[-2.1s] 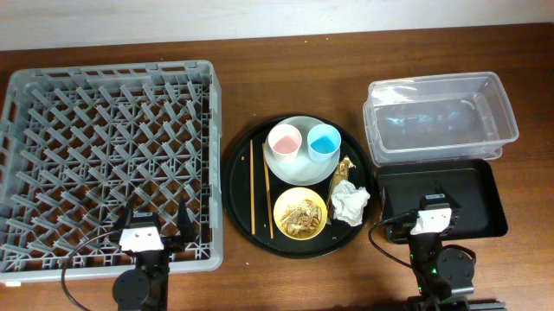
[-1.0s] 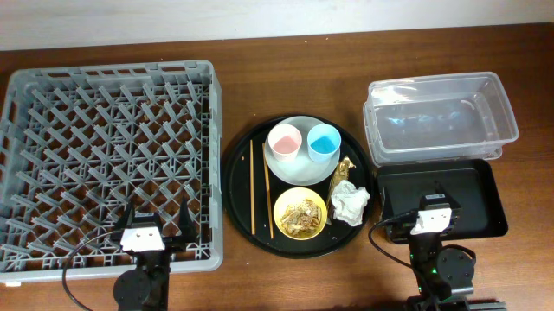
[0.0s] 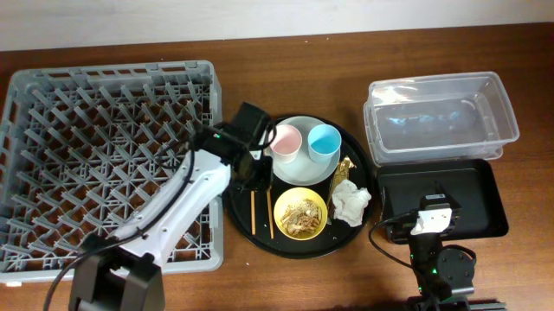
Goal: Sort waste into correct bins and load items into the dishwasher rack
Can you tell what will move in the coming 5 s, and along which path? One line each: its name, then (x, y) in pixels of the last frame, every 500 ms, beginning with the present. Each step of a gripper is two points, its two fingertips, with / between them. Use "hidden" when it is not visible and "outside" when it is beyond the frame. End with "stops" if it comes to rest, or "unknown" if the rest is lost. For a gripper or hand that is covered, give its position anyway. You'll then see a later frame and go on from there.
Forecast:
wooden chopstick: (252, 187) (252, 187) (255, 187) (217, 167) (181, 146) (190, 143) stops
wooden chopstick: (267, 191) (267, 191) (267, 191) (267, 191) (267, 191) (267, 191) (267, 191) (250, 183) (205, 163) (169, 147) (169, 147)
pink cup: (285, 143) (285, 143) (287, 143) (287, 143) (287, 143) (287, 143) (283, 144) (278, 149) (287, 152) (294, 155) (294, 155)
left gripper: (245, 184)/(267, 187) (249, 183)/(267, 187) (253, 184)/(259, 186) (216, 163)/(221, 165) (180, 141)/(187, 142) (203, 145)/(215, 149) (262, 189)/(277, 193) (247, 183)/(254, 186) (203, 166)/(213, 168) (187, 152)/(196, 158) (281, 150)/(274, 182)

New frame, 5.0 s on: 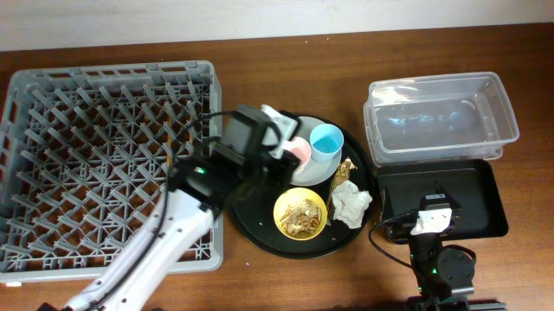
pink cup: (294, 155) hidden (267, 149) (251, 141) (255, 143) (221, 124) (187, 110) (189, 126) stops
blue cup: (326, 142) (326, 142) (326, 142) (326, 142) hidden (326, 142) (326, 142) (326, 142) (327, 144) (293, 142) (236, 139)
left gripper: (287, 150)/(279, 183) (290, 165)/(303, 174) (264, 153)/(269, 158) (237, 137)/(237, 143) (241, 140)/(241, 146) (187, 149)/(192, 160) (127, 159)/(138, 177) (138, 162)/(149, 184) (179, 161)/(187, 190) (192, 149)/(205, 180) (212, 132)/(231, 163)
right gripper: (384, 187)/(437, 181) (384, 187)/(437, 181) (365, 162)/(389, 173) (329, 131)/(319, 163) (272, 136)/(264, 166) (230, 119)/(221, 142) (192, 103)/(184, 123) (228, 123)/(222, 139) (326, 138)/(324, 149) (293, 139)/(290, 149) (248, 132)/(245, 141)

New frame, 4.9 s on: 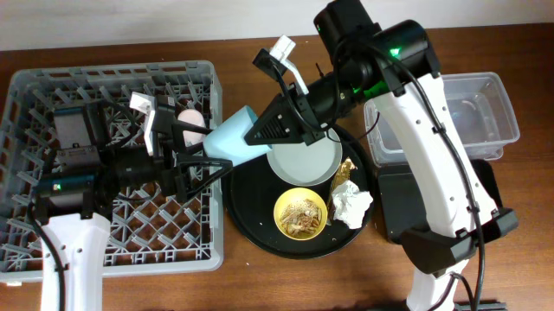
blue cup: (236, 139) (235, 139) (174, 150) (180, 162) (185, 170) (188, 169) (193, 166) stops
crumpled white napkin: (351, 204) (351, 204) (351, 204) (351, 204) (351, 204) (351, 204) (351, 204) (351, 204) (349, 207) (347, 215) (432, 124)
gold wrapper: (339, 186) (339, 186) (339, 186) (339, 186) (339, 186) (339, 186) (339, 186) (339, 186) hidden hidden (444, 91)
left gripper: (213, 131)/(232, 164) (210, 133)/(229, 161) (170, 146)/(179, 167) (178, 141)/(187, 164) (168, 146)/(177, 171) (171, 158)/(178, 183) (202, 150)/(208, 183) (209, 149)/(214, 183) stops
right gripper: (248, 131)/(245, 140) (247, 134)/(243, 143) (309, 116)/(324, 131) (309, 116)/(324, 131) (309, 116)/(324, 131) (309, 116)/(324, 131) (309, 116)/(324, 131) (324, 149)/(355, 150) (333, 197)/(363, 200) (338, 208)/(351, 209) (426, 112)/(435, 118)

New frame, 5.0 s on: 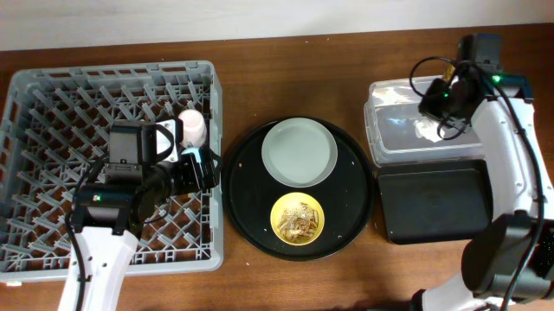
yellow bowl: (297, 219) (297, 219) (297, 219) (310, 213) (333, 196) (377, 184) (433, 178) (441, 183) (341, 205) (332, 207) (336, 206)
crumpled white napkin: (432, 124) (420, 129) stops
gold wrapper: (444, 91) hidden (410, 120) stops
rice and peanut shell scraps: (298, 222) (298, 222) (298, 222) (311, 218) (334, 201) (373, 196) (422, 200) (434, 203) stops
right gripper: (426, 112)/(435, 118) (327, 143)/(325, 165) (281, 216)/(293, 228) (288, 217)/(295, 224) (306, 197)/(312, 203) (363, 180)/(368, 186) (444, 168)/(447, 174) (456, 172)/(459, 177) (318, 191)/(324, 198) (323, 145)/(335, 147) (323, 150)/(330, 151)

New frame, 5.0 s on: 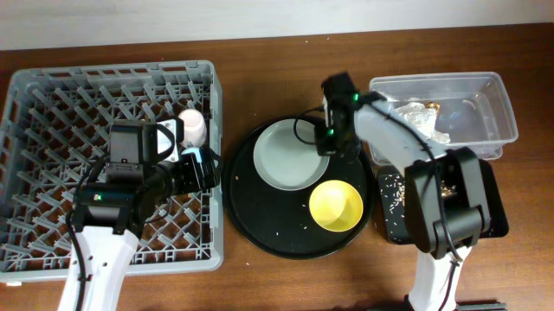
pale grey plate: (292, 155) (286, 136) (219, 103) (142, 98) (147, 104) stops
yellow bowl: (336, 206) (336, 206) (336, 206) (336, 206) (336, 206) (336, 206) (292, 192) (193, 159) (167, 183) (166, 202) (163, 204)
left gripper: (209, 149)/(214, 183) (265, 133)/(264, 139) (198, 114)/(197, 120) (144, 109)/(148, 115) (203, 127)/(212, 151) (340, 210)/(349, 225) (303, 200)/(307, 207) (189, 150)/(190, 155) (142, 161)/(146, 174) (139, 170)/(144, 189) (175, 167)/(180, 182)
right gripper: (323, 150)/(330, 151) (328, 117)/(327, 124) (365, 91)/(357, 106) (368, 92)/(362, 105) stops

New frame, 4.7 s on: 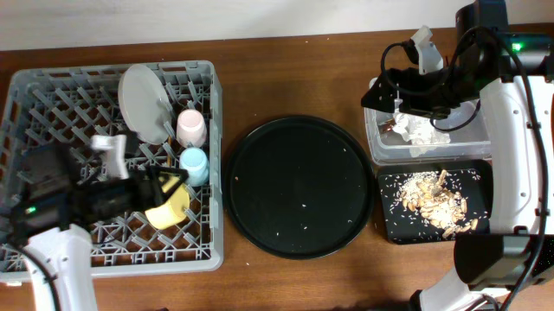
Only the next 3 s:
left gripper: (184, 171)/(185, 178) (168, 164)/(176, 186) (163, 162)/(174, 188) (164, 162)/(175, 188) (164, 162)/(175, 188) (157, 171)/(171, 201) (119, 184)/(158, 194)
right gripper: (368, 92)/(362, 105) (368, 92)/(362, 105) (368, 144)/(380, 173) (383, 189)/(438, 184) (384, 196)/(437, 177) (380, 194)/(425, 180) (380, 194)/(425, 180)

